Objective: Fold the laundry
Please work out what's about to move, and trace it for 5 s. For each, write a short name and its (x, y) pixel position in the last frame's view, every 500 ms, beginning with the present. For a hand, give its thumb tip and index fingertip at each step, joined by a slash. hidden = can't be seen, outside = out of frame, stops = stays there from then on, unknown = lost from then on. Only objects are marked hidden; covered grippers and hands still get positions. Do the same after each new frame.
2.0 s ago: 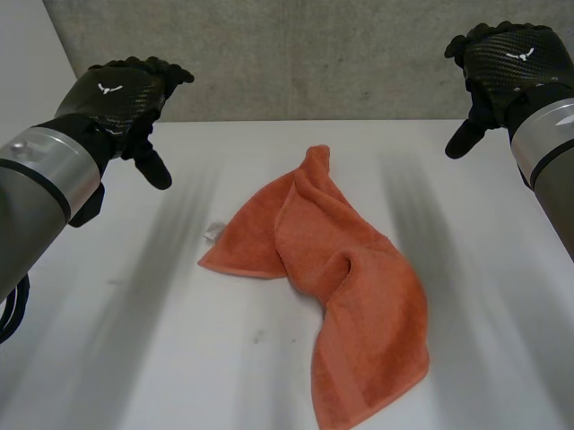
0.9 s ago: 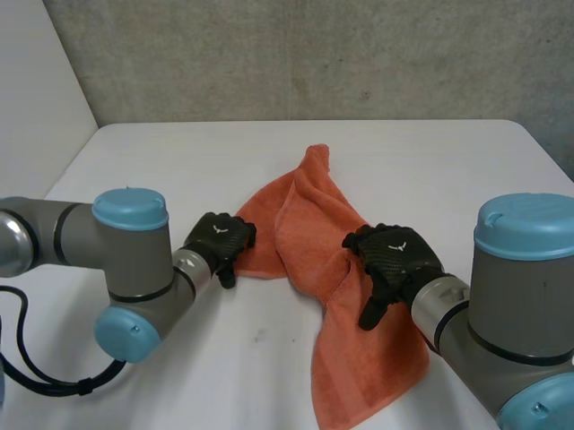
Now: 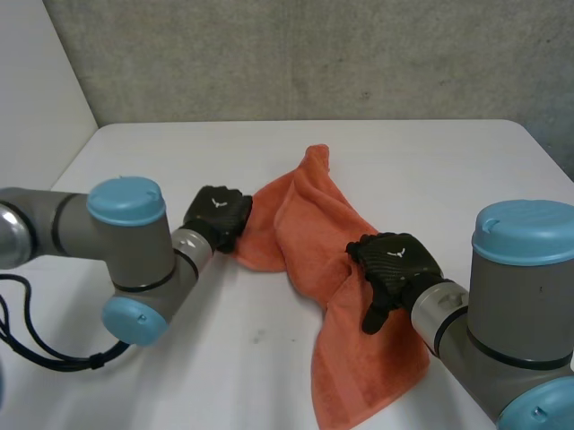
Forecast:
orange towel: (332, 275) (330, 247) (373, 247) (371, 251) (371, 251) (371, 252) (371, 252) (371, 251) (370, 249) (339, 249) (334, 275)
left robot hand: (228, 250)/(243, 229) (199, 237)/(216, 213) (203, 253)/(227, 216) (275, 318)/(302, 266) (299, 312)/(322, 272) (306, 316)/(327, 281) (306, 313)/(325, 281) (277, 282)/(295, 250) (226, 240)/(246, 203) (207, 240)/(225, 205) (221, 261)/(236, 235)
right robot hand: (370, 329)/(351, 254) (402, 245)/(392, 208) (466, 205)/(457, 172) (467, 230)/(459, 195) (465, 236)/(458, 200) (462, 239)/(456, 203) (460, 240)/(454, 205) (467, 235)/(457, 199) (479, 224)/(465, 189) (482, 211)/(481, 166) (451, 250)/(432, 195)

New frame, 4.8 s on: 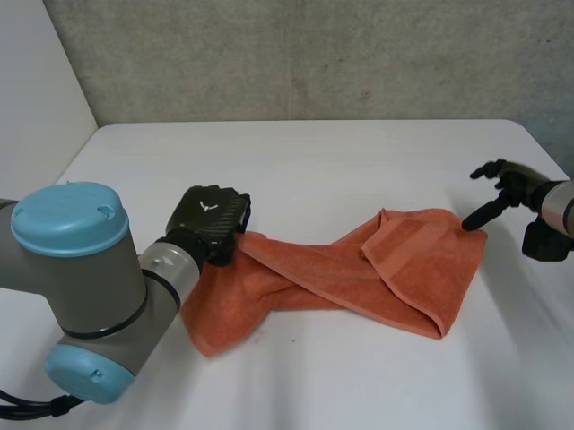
orange towel: (339, 273) (326, 277) (326, 271) (325, 213) (320, 77) (308, 153) (306, 216) (317, 219) (325, 223) (320, 217) (312, 65)
left robot hand: (225, 260)/(240, 234) (215, 263)/(231, 236) (206, 262)/(221, 236) (201, 261)/(215, 236) outside (152, 236)/(164, 210) (159, 272)/(174, 243) (155, 272)/(169, 246) (134, 258)/(149, 233) (80, 237)/(102, 202) outside
right robot hand: (466, 226)/(473, 176) (427, 288)/(371, 224) (449, 232)/(413, 189) (462, 199)/(438, 168) outside (468, 194)/(454, 166) (500, 223)/(493, 200) (522, 228)/(518, 208) (544, 231)/(541, 209) (572, 248)/(572, 215) outside

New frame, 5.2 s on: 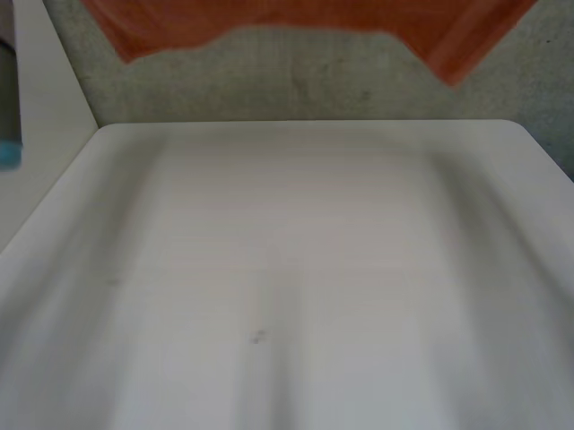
orange towel: (309, 4) (305, 163) (318, 251) (319, 255) (319, 252) (319, 252) (323, 252) (339, 253) (347, 260) (355, 267) (344, 269)
left robot hand: outside (109, 212)/(126, 182) (97, 286)/(126, 252) (137, 240)/(157, 213) (158, 206)/(187, 152) (155, 229)/(187, 149) (170, 261)/(193, 175) (175, 263)/(199, 176) (195, 258)/(224, 172) (216, 254)/(250, 168) (235, 262)/(268, 177)
right robot hand: outside (508, 182)/(492, 153) (559, 265)/(533, 235) (518, 242)/(498, 209) (498, 206)/(492, 145) (495, 252)/(481, 186) (523, 284)/(509, 249) (540, 272)/(525, 244) (468, 272)/(448, 224) (396, 271)/(371, 203) (370, 274)/(347, 202)

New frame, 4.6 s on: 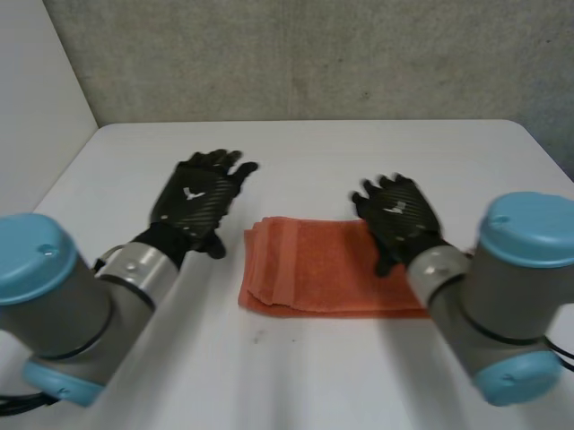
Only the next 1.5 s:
orange towel: (357, 269) (340, 269) (323, 269) (307, 269)
left robot hand: (220, 254)/(255, 167) (239, 265)/(271, 179) (257, 276)/(287, 192) (276, 287)/(303, 204)
right robot hand: (381, 271)/(355, 199) (367, 275)/(345, 202) (352, 278)/(334, 205) (338, 281)/(324, 209)

